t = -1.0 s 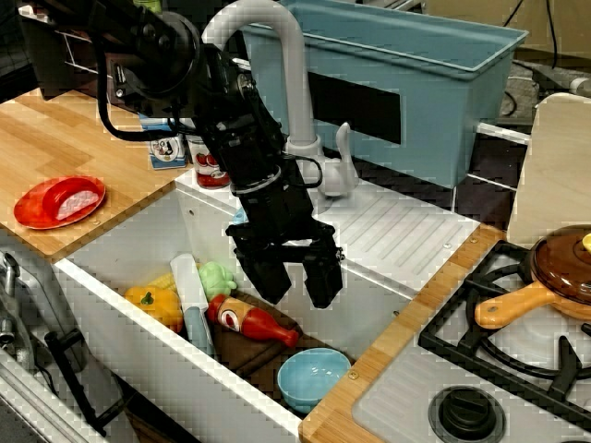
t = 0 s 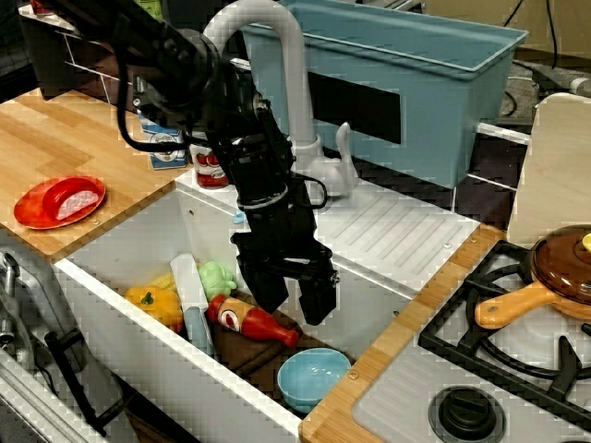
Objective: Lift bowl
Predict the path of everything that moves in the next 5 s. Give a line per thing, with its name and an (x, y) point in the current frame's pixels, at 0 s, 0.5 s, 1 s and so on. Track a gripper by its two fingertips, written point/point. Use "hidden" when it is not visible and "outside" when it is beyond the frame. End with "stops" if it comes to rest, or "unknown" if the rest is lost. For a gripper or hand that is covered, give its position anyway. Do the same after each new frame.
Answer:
black robot gripper: (272, 309)/(314, 322) (262, 298)/(302, 311) (243, 308)/(284, 319) (244, 319)/(287, 329) (246, 330)/(290, 340) (254, 320)/(297, 329) (259, 326)/(301, 334) (263, 336)/(305, 344) (266, 348)/(307, 357) (268, 364)/(308, 373) (273, 372)/(304, 379)

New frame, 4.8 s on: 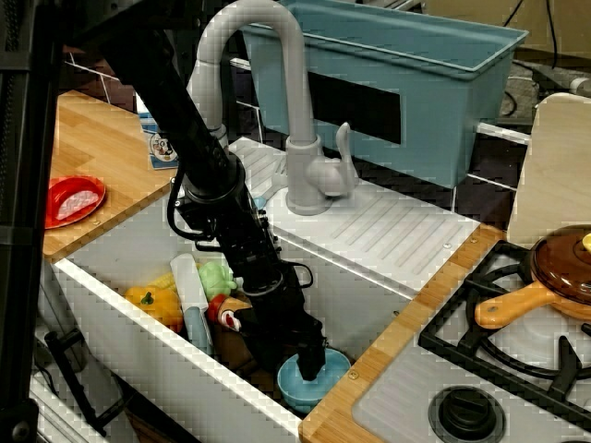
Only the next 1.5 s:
black robot gripper: (271, 370)/(309, 378) (277, 374)/(297, 381) (279, 378)/(290, 384) (278, 375)/(287, 380)

